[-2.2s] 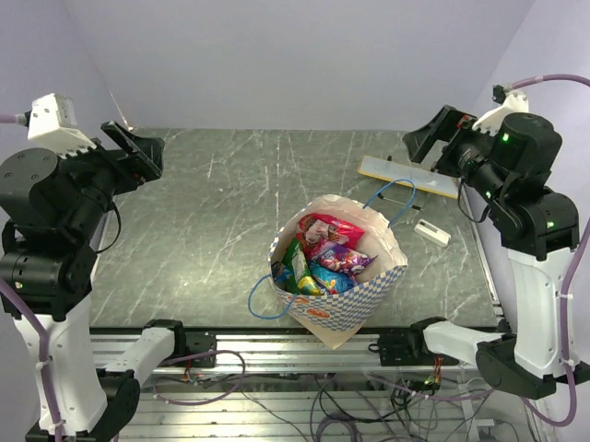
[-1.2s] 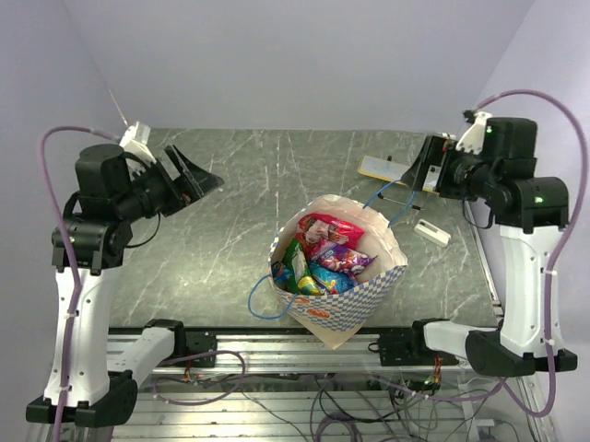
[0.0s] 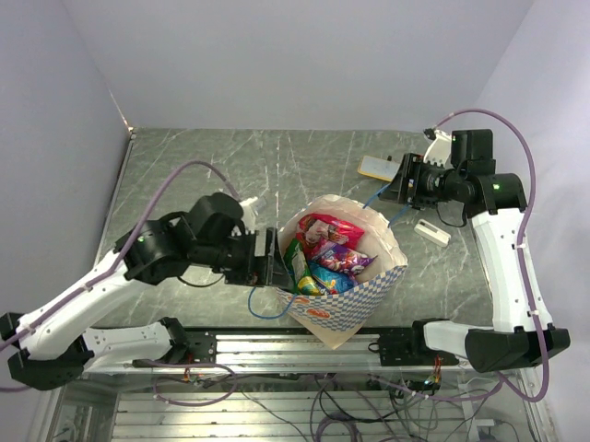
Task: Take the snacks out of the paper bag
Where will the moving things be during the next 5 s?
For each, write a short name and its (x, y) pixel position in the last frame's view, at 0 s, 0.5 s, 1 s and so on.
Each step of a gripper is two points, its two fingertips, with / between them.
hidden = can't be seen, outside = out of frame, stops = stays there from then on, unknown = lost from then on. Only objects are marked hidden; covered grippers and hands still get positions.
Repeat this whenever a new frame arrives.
checkered paper bag: (337, 267) (340, 265) (349, 251) (358, 224) (349, 227) (341, 228) (344, 227) (346, 227) (348, 227) stops
red REAL chip bag: (330, 233) (333, 231) (349, 218) (366, 196) (367, 200) (361, 200) (365, 200) (367, 201) (370, 201) (370, 193) (357, 175)
green snack bag: (301, 268) (304, 267) (321, 249) (333, 224) (335, 227) (330, 227) (332, 227) (332, 227) (333, 227) stops
blue fruit candy bag: (332, 280) (333, 280) (346, 268) (352, 240) (354, 237) (350, 236) (351, 236) (352, 236) (353, 236) stops
purple candy bag: (343, 259) (346, 257) (359, 246) (369, 220) (369, 222) (360, 220) (364, 221) (366, 222) (368, 224) stops
small blue candy packet: (282, 274) (288, 275) hidden (321, 218) (325, 221) (321, 223) (322, 222) (322, 222) stops
small red candy packet: hidden hidden (361, 287) (329, 261) hidden hidden hidden hidden hidden hidden hidden
robot's left gripper: (264, 283)/(291, 283) (291, 281)/(291, 281) (316, 234)/(316, 234) (312, 210)/(312, 210) (270, 193)/(300, 192) (320, 198)/(348, 201) (344, 201)/(372, 198) (348, 200)/(375, 196) (365, 198)/(372, 197) (366, 190)/(366, 190) (365, 143)/(365, 143)
robot's right gripper: (382, 196)/(398, 199) (393, 189)/(393, 190) (412, 179)/(412, 179) (422, 160)/(423, 160) (399, 162)/(399, 162) (391, 158)/(391, 158) (389, 160)/(390, 160) (390, 161)/(391, 161) (389, 163)/(389, 163) (391, 164)/(391, 164) (395, 163)/(396, 163)

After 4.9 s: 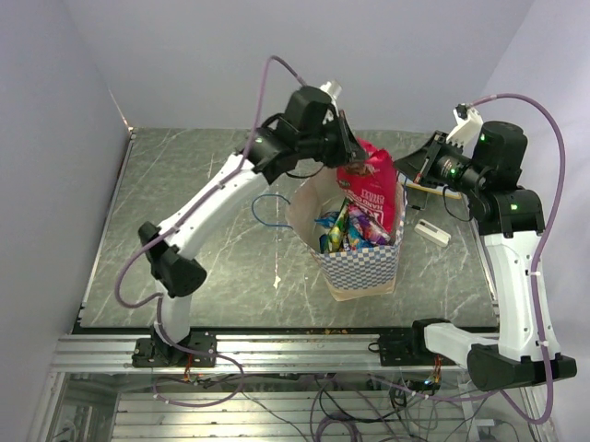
red REAL chip bag: (369, 182) (303, 144) (245, 158) (199, 189) (183, 205) (185, 202) (186, 200) (186, 200) (187, 197) stops
green snack bag: (336, 227) (339, 225) (340, 224) (341, 224) (340, 224) (342, 224) (350, 220) (368, 217) stops
blue fruit candy bag: (357, 238) (358, 238) (359, 237) (359, 237) (358, 236) (359, 236) (363, 230) (380, 226) (376, 227) stops
purple candy bag: (371, 227) (375, 223) (377, 224) (377, 224) (375, 222) (377, 222) (380, 216) (396, 212) stops
small blue candy packet: (326, 221) (328, 221) (329, 221) (329, 221) (328, 221) (329, 221) (335, 220) (355, 217) stops
robot's left gripper: (368, 157)/(368, 157) (310, 109)/(310, 109) (235, 121)/(235, 121) (201, 160)/(201, 160) (182, 185)/(182, 185) (177, 170)/(199, 154) (210, 176)/(236, 161) (211, 185)/(239, 171) (184, 187)/(204, 166) (194, 180)/(212, 162) (247, 166)/(269, 154)
robot's right gripper: (395, 163)/(395, 163) (396, 163)/(396, 163) (391, 173)/(392, 173) (408, 166)/(409, 166) (417, 161)/(417, 161) (414, 165)/(415, 165) (435, 160)/(436, 160) (403, 149)/(403, 149) (380, 160)/(380, 160) (376, 149)/(376, 149) (395, 148)/(396, 148)

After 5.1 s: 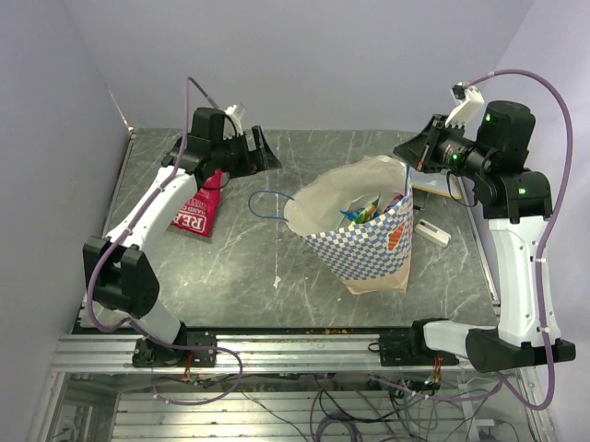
checkered paper bag: (356, 224) (356, 224) (360, 226) (373, 221) (360, 227) (353, 233) (353, 233) (353, 232) (355, 231) stops
green snack bag: (365, 216) (365, 216) (369, 214) (356, 222) (347, 228) (343, 232) (344, 233) (346, 235) (343, 232) (318, 214) hidden
blue fruit candy bag: (376, 222) (376, 222) (379, 219) (378, 230) (370, 233) (363, 232) (364, 232) (365, 233) (365, 232) (362, 234) (361, 237)
purple candy bag: (393, 209) (393, 209) (395, 206) (386, 205) (377, 207) (369, 206) (369, 207) (371, 207) (372, 208) (375, 209) (378, 208)
small blue candy packet: (351, 216) (351, 216) (351, 215) (341, 216) (335, 220) (331, 223) hidden hidden hidden (336, 224) (336, 224)
robot's left gripper: (255, 172)/(279, 166) (262, 199)/(283, 196) (297, 216)/(297, 216) (326, 241)/(326, 241) (296, 257)/(303, 257) (315, 237)/(334, 244) (332, 228)/(353, 234) (334, 234)/(352, 240) (342, 235)/(342, 235) (321, 216)/(321, 216) (235, 174)/(235, 174)
robot's right gripper: (395, 149)/(396, 149) (398, 149)/(399, 149) (424, 142)/(424, 142) (410, 134)/(410, 134) (370, 166)/(370, 166) (366, 159)/(366, 159) (367, 156)/(367, 156) (367, 155)/(367, 155) (372, 156)/(372, 155) (376, 154)/(377, 154) (379, 160)/(380, 160)

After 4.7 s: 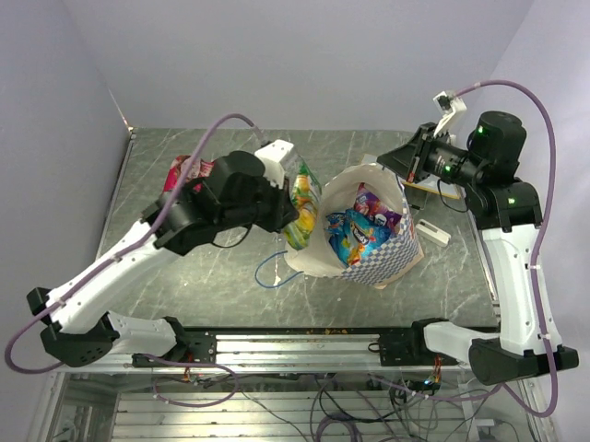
checkered paper bag: (358, 228) (357, 227) (360, 221) (364, 218) (364, 218) (364, 218) (361, 220) (355, 215) (340, 209) (325, 219) (328, 225)
green snack bag: (301, 203) hidden (167, 156) (186, 165) (194, 177) stops
blue fruit candy bag: (360, 237) (361, 237) (363, 237) (364, 236) (364, 236) (364, 236) (360, 237) (344, 226) (330, 215) (324, 216) (323, 220)
purple candy bag: (377, 209) (378, 208) (380, 208) (381, 208) (381, 208) (381, 208) (377, 208) (361, 197) (349, 192) (343, 198) (339, 199)
small blue candy packet: (336, 224) (336, 224) (336, 224) (337, 223) (337, 223) (337, 223) (336, 223) (327, 214) (311, 203) (298, 200) hidden
robot's left gripper: (297, 213)/(297, 213) (195, 158)/(195, 158) (176, 166)/(176, 166) (190, 176)/(190, 176) (199, 189)/(202, 191) (200, 173)/(229, 183) (273, 204)/(298, 206) (297, 247)/(314, 252) (318, 250)/(332, 256) (295, 227)/(317, 237) (312, 236)/(326, 242)
robot's right gripper: (378, 158)/(379, 158) (379, 161)/(380, 161) (375, 163)/(375, 162) (370, 161)/(371, 161) (368, 161)/(369, 161) (373, 161)/(373, 161) (374, 153)/(375, 152) (372, 125)/(372, 124) (341, 127)/(342, 127) (312, 175)/(312, 174) (313, 159)/(313, 158)

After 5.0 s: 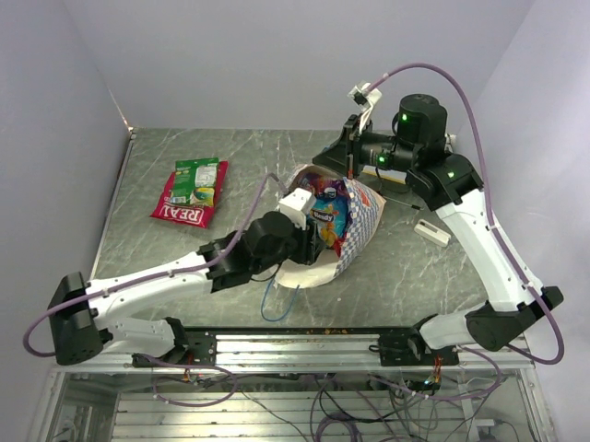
checkered paper bag: (328, 225) (326, 225) (326, 225) (326, 224) (326, 223) (325, 224) (325, 223) (332, 223) (334, 225) (337, 230) (353, 238)
blue fruit candy bag: (324, 220) (319, 221) (319, 222) (320, 221) (321, 222) (318, 224) (316, 225) (321, 207) (314, 186) (295, 164) (277, 157)
purple candy bag: (339, 199) (337, 200) (338, 201) (339, 201) (343, 203) (348, 213) (347, 218) (343, 226) (339, 230) (344, 229) (361, 236)
small blue candy packet: hidden (297, 204) hidden hidden hidden hidden hidden hidden hidden (298, 232) hidden
small red candy packet: (339, 246) hidden (337, 247) (339, 246) (341, 245) (342, 254) (323, 264) (320, 253) (318, 247) (326, 250) (343, 257)
robot's left gripper: (312, 236)/(325, 243) (330, 222)/(345, 228) (322, 193)/(342, 201) (326, 192)/(347, 202) (333, 198)/(334, 199) (326, 208)/(326, 208) (321, 197)/(321, 197) (324, 164)/(324, 164) (307, 151)/(307, 151) (312, 123)/(312, 123) (271, 102)/(271, 102)
robot's right gripper: (313, 159)/(313, 159) (315, 156)/(315, 155) (314, 154)/(315, 153) (316, 155)/(316, 155) (318, 151)/(319, 150) (322, 147)/(323, 146) (326, 149)/(327, 149) (330, 152)/(330, 152) (346, 147)/(347, 146) (348, 144)/(348, 143) (386, 143)/(387, 142)

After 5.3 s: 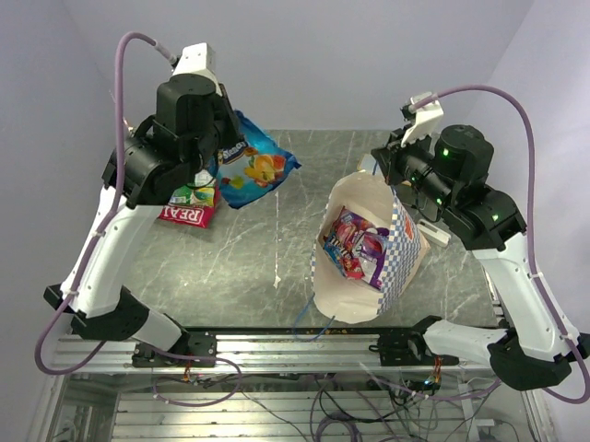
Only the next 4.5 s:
blue fruit candy bag: (252, 163) (202, 178) (194, 183) (193, 182) (195, 181) (207, 182) (219, 183) (227, 187) stops
robot's left gripper: (237, 118)/(237, 118) (187, 143)/(187, 143) (185, 155)/(185, 155) (182, 150)/(182, 150) (174, 157)/(174, 157) (168, 160)/(172, 157) (155, 142)/(172, 133) (203, 144)/(223, 137) (250, 174)/(276, 171) (274, 212)/(297, 218)
robot's right gripper: (373, 150)/(374, 149) (378, 145)/(379, 144) (380, 142)/(381, 142) (376, 140)/(377, 140) (372, 139)/(373, 138) (371, 138)/(372, 138) (369, 139)/(370, 138) (368, 141)/(368, 140) (323, 168)/(323, 168) (337, 173)/(337, 173)

